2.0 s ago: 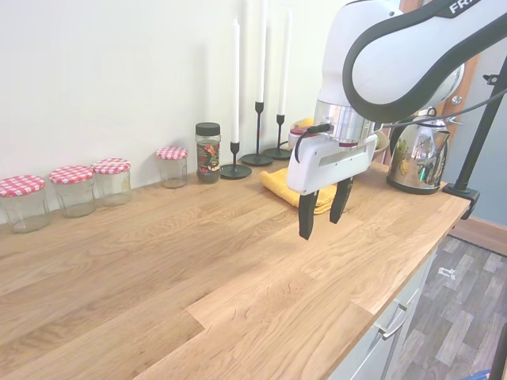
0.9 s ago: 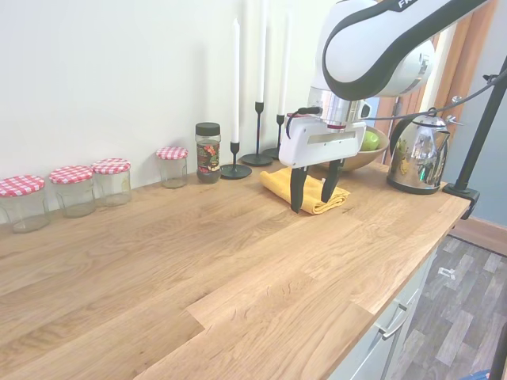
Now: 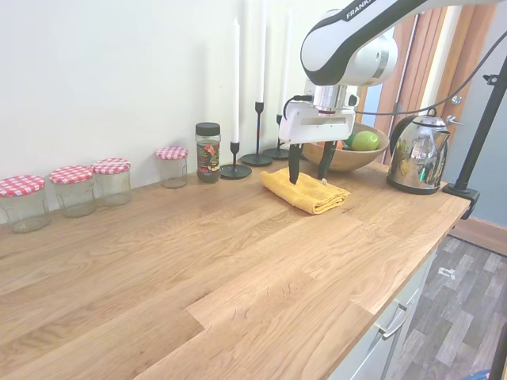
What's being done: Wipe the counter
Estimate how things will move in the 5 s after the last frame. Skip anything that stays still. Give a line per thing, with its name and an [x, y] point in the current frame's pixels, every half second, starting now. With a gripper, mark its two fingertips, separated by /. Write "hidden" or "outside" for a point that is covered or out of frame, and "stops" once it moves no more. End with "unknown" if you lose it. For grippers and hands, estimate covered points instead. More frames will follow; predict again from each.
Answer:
folded yellow cloth: [305, 191] [305, 191] [305, 191] [305, 191] [305, 191] [305, 191] [303, 191] [300, 192] [292, 195] [266, 202] [234, 215]
robot gripper: [293, 184]/[321, 180] [302, 184]/[327, 180] [305, 190]/[330, 186] [307, 195]/[332, 190] [309, 197]/[334, 192] [311, 197]/[333, 192] [314, 198]/[330, 191] [314, 199]/[327, 191] [307, 203]/[318, 193] [283, 212]/[294, 201] [253, 225]/[264, 213]

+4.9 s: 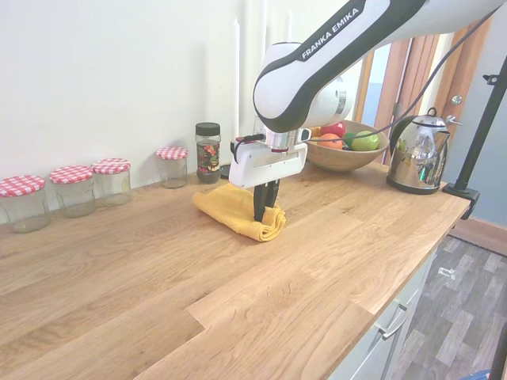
folded yellow cloth: [239, 212] [212, 229] [185, 249] [170, 264] [161, 272] [183, 253] [204, 234] [239, 217] [275, 202] [299, 196] [309, 194]
robot gripper: [258, 222]/[269, 210] [234, 239]/[245, 226] [210, 260]/[221, 244] [197, 272]/[208, 256] [190, 280]/[201, 263] [210, 262]/[221, 247] [229, 245]/[240, 230] [261, 226]/[273, 214] [294, 211]/[305, 201] [315, 204]/[327, 195] [326, 202]/[337, 193]

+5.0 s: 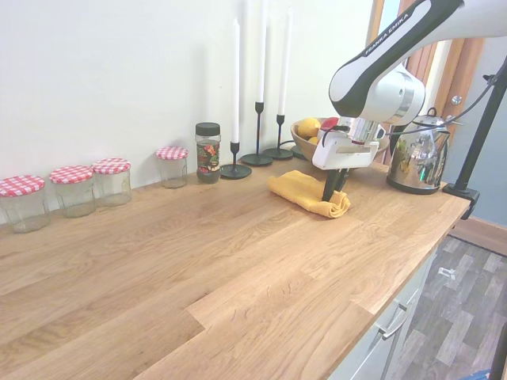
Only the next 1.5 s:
folded yellow cloth: [309, 194] [312, 194] [314, 195] [326, 197]
robot gripper: [326, 202]/[337, 193] [328, 201]/[341, 193] [327, 202]/[345, 196] [339, 202]/[361, 197]

